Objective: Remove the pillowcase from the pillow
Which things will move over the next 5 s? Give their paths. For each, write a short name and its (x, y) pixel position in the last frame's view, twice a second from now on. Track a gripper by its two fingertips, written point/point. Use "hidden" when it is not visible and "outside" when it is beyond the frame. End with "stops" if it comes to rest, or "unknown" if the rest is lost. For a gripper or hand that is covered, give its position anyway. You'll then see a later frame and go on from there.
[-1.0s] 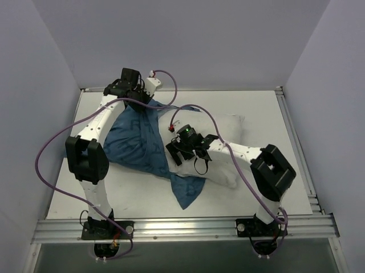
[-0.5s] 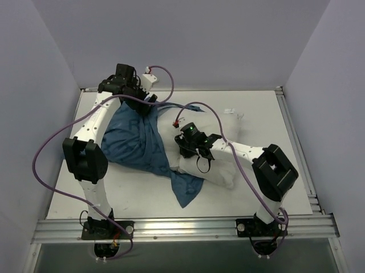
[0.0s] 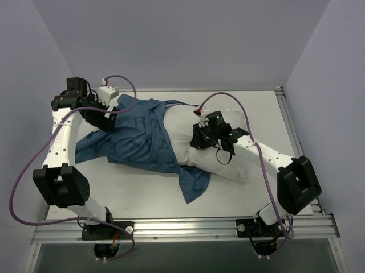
blue patterned pillowcase: (145, 141) (156, 140) (163, 138) (159, 125) (117, 113) (92, 139) (104, 143) (115, 149) stops
white pillow: (194, 141) (205, 137) (214, 135) (229, 129) (230, 132) (241, 124) (240, 121) stops
robot's left gripper: (99, 119)/(114, 128) (97, 146)/(107, 160) (106, 146)/(106, 146) (81, 112)/(81, 112) (10, 73)/(10, 73) (42, 60)/(42, 60) (111, 73)/(111, 73) (127, 121)/(139, 132) (93, 119)/(111, 127) (77, 160)/(98, 165) (76, 170)/(98, 173)
robot's right gripper: (191, 143)/(192, 143) (203, 141)/(204, 141) (211, 138)/(212, 137) (234, 130)/(235, 131) (262, 130)/(263, 130) (265, 130)/(266, 130) (250, 126)/(251, 126) (238, 122)/(250, 129) (236, 121)/(255, 128) (243, 128)/(263, 135) (247, 137)/(268, 144)

